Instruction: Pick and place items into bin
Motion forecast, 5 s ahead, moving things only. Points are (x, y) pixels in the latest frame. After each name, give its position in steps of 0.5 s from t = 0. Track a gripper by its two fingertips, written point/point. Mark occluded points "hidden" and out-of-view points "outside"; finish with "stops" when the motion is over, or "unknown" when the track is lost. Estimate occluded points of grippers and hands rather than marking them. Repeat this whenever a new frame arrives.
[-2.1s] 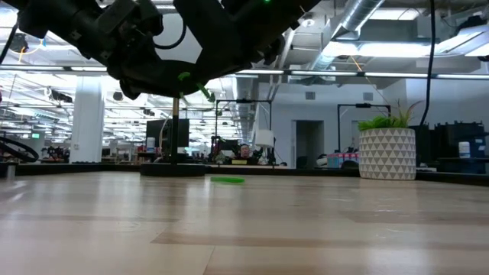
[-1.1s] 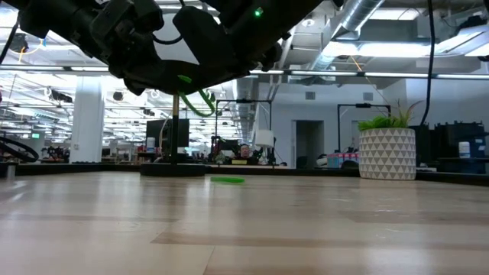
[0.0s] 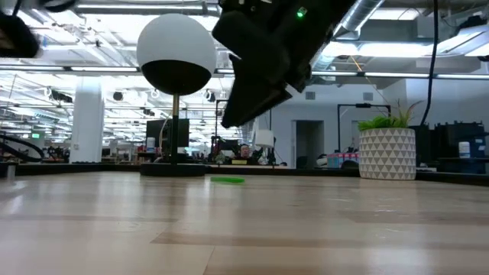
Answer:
green plastic tie: (227, 180) (227, 180) (227, 180) (227, 180) (227, 180) (227, 180) (227, 180) (224, 170) (218, 144) (216, 153) (209, 159)
robot's left gripper: outside outside outside (98, 24)/(93, 23) (137, 75)/(135, 75) (187, 111)/(185, 111) (191, 133)/(190, 133) (192, 132)/(191, 132) (194, 135)/(193, 134) (193, 167)/(190, 169) (209, 156)/(206, 160)
robot's right gripper: (225, 124)/(235, 123) (236, 130)/(244, 128) (229, 131)/(237, 129) (223, 144)/(228, 144) (233, 166)/(238, 166) (233, 168)/(239, 167) (221, 177)/(226, 176) (221, 188)/(224, 187) (200, 136)/(200, 136) (211, 148)/(211, 148) (210, 150)/(210, 150)

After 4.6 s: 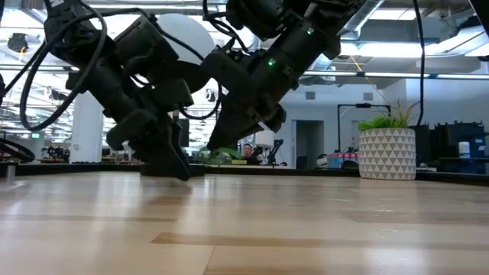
green plastic tie: (216, 155) (208, 159) (199, 164) (165, 146) (28, 40) hidden hidden hidden hidden hidden hidden
robot's left gripper: (192, 173)/(188, 176) (210, 156)/(207, 159) (207, 158)/(206, 158) (193, 156)/(193, 155) (9, 13)/(9, 13) outside outside (26, 92)/(19, 90) (90, 42)/(89, 41) (89, 26)/(85, 18) (96, 33)/(97, 27)
robot's right gripper: (211, 148)/(211, 148) (210, 150)/(210, 150) (203, 144)/(205, 145) (215, 155)/(223, 160) (226, 159)/(234, 164) (232, 162)/(237, 166) (231, 165)/(237, 167) (257, 124)/(262, 126) (292, 54)/(294, 60) (302, 47)/(298, 58) (350, 28)/(341, 40)

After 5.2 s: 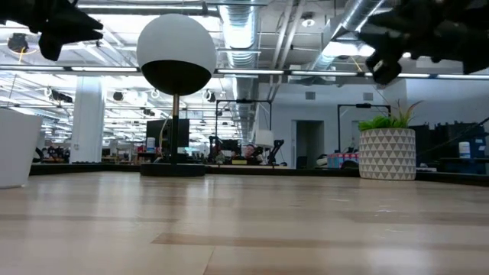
robot's left gripper: (103, 36)/(103, 29) (106, 25)/(102, 17) (110, 30)/(104, 21) (112, 50)/(104, 43) (115, 52)/(108, 46) stops
robot's right gripper: (364, 22)/(354, 35) (389, 22)/(378, 37) (391, 28)/(381, 43) (383, 47)/(376, 60) (384, 67)/(378, 79) (385, 70)/(378, 81) (392, 59)/(383, 71) (398, 54)/(389, 65) (396, 69)/(387, 76) stops

